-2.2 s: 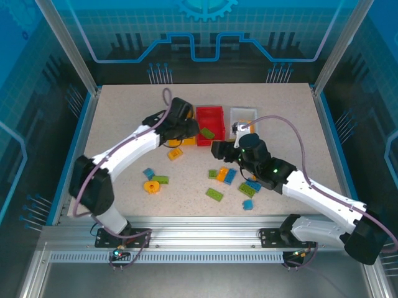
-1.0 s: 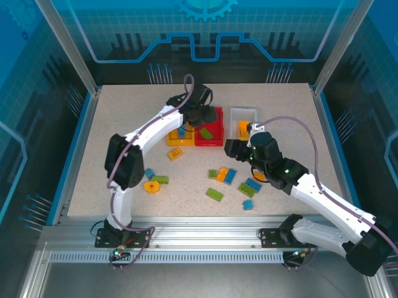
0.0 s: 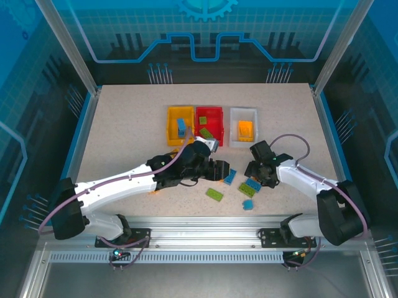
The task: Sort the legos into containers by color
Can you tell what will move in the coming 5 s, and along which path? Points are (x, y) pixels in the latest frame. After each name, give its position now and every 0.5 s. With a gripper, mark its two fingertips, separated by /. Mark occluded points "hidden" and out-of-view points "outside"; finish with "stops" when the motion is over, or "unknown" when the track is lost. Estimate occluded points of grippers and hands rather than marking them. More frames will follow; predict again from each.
orange brick: (258, 177) hidden (243, 125) stops
small blue square brick: hidden hidden hidden hidden hidden hidden (152, 169) hidden hidden hidden (177, 135)
robot's left gripper: (216, 167)/(228, 169) (211, 162)/(223, 164) (204, 152)/(217, 153) (198, 152)/(212, 152) (156, 158)/(171, 153) (142, 177)/(156, 168) (149, 172)/(153, 169) (167, 130)/(172, 128) (175, 124)/(181, 123) (171, 128)/(183, 127) (171, 118)/(182, 116)
robot's right gripper: (251, 173)/(266, 180) (253, 165)/(262, 169) (240, 122)/(248, 125) (237, 120)/(249, 124) (231, 109)/(243, 112) (186, 176)/(198, 168) (184, 173)/(196, 166) (199, 140)/(212, 138) (200, 133)/(213, 133) (199, 134)/(213, 134) (205, 144)/(218, 143)

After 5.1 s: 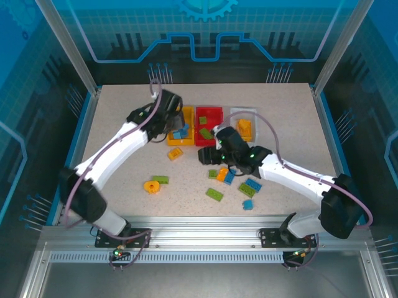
long green brick: (160, 179) (160, 179) (160, 179) (160, 175) (178, 159) (199, 140) (217, 125) stops
robot's left gripper: (167, 121)/(179, 119) (137, 168)/(148, 163) (131, 174)/(141, 168) (132, 176)/(143, 169) (154, 167)/(165, 162) (178, 148)/(189, 144) (179, 147)/(190, 144) (182, 151)/(193, 148) (227, 188)/(241, 195) (238, 198)/(250, 211) (244, 199)/(249, 215)
robot's right gripper: (201, 153)/(215, 150) (175, 185)/(186, 174) (163, 185)/(171, 172) (162, 179)/(165, 174) (184, 148)/(188, 145) (207, 123)/(213, 123) (208, 124)/(217, 123) (209, 110)/(215, 110) (243, 137)/(257, 138) (267, 145)/(284, 147) (264, 146)/(282, 148)

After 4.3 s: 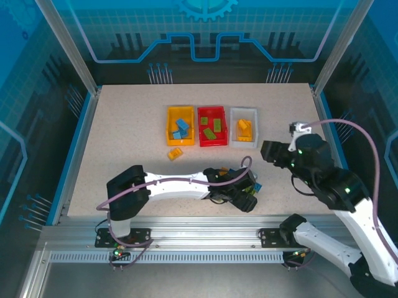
robot's left gripper: (236, 193)/(251, 204) (243, 199)/(250, 215) (249, 202)/(251, 208) (234, 189)/(238, 195) (184, 128)/(190, 129) (179, 115)/(185, 115) (177, 118)/(186, 116) (171, 123)/(181, 121) (132, 162)/(142, 157) (115, 176)/(125, 170) (110, 182)/(120, 175)
robot's right gripper: (265, 143)/(282, 145) (265, 146)/(282, 148) (263, 146)/(281, 148) (255, 147)/(272, 147) (215, 143)/(229, 141) (207, 138)/(221, 136) (207, 138)/(221, 136) (211, 138)/(225, 136) (169, 188)/(183, 175) (153, 198)/(161, 178) (146, 186)/(154, 172)

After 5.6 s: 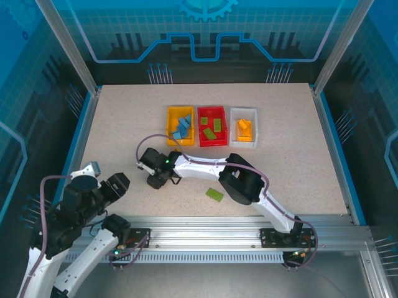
robot's left gripper: (116, 183)/(126, 176) (142, 172)/(152, 166) (197, 159)/(208, 158) (210, 159)/(222, 160) (208, 159)/(220, 160) (184, 155)/(197, 156) (177, 162)/(191, 163) (196, 186)/(211, 191) (204, 197)/(219, 190) (208, 203)/(219, 190) (212, 201)/(220, 189)
robot's right gripper: (154, 182)/(159, 175) (179, 146)/(188, 140) (238, 125)/(247, 125) (235, 127)/(246, 128) (236, 115)/(249, 116) (236, 133)/(250, 132) (223, 170)/(237, 167) (241, 172)/(257, 171) (244, 172)/(261, 170) (248, 172)/(265, 171) (248, 173)/(265, 171)

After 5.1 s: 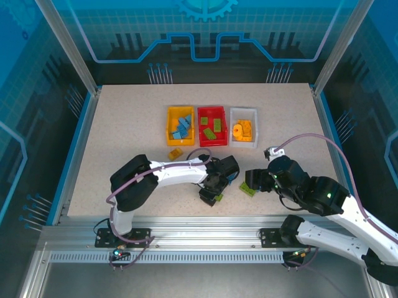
long green brick: (215, 194) (215, 195) (206, 155) (200, 124) (203, 127) (205, 129) stops
robot's left gripper: (212, 201)/(220, 190) (212, 200)/(216, 193) (194, 166)/(199, 160) (201, 120)/(207, 117) (206, 122)/(214, 119) (205, 123)/(217, 119) (167, 127)/(184, 121) (132, 171)/(148, 167) (130, 177)/(145, 173) (131, 178)/(146, 174) (134, 178)/(148, 174)
robot's right gripper: (248, 173)/(265, 171) (248, 173)/(265, 171) (235, 163)/(252, 160) (229, 134)/(244, 136) (229, 130)/(243, 132) (229, 130)/(244, 133) (200, 154)/(217, 152) (168, 154)/(187, 159) (167, 154)/(184, 160) (169, 152)/(182, 157) (179, 161)/(185, 162)

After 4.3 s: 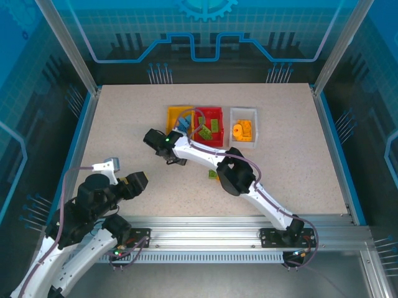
long green brick: hidden hidden hidden (248, 189) (248, 189) (248, 189) (248, 189) (248, 189) (248, 189) (251, 195) (257, 204)
robot's left gripper: (131, 178)/(145, 174) (133, 178)/(147, 174) (151, 173)/(164, 167) (204, 158)/(219, 155) (213, 158)/(229, 157) (212, 162)/(228, 163) (222, 184)/(238, 188) (217, 191)/(234, 195) (225, 174)/(240, 179) (226, 179)/(235, 183) (226, 173)/(233, 176)
robot's right gripper: (166, 151)/(182, 157) (176, 156)/(182, 158) (196, 148)/(203, 149) (241, 123)/(248, 124) (235, 118)/(245, 119) (242, 109)/(255, 110) (261, 153)/(275, 156) (259, 162)/(273, 166) stops

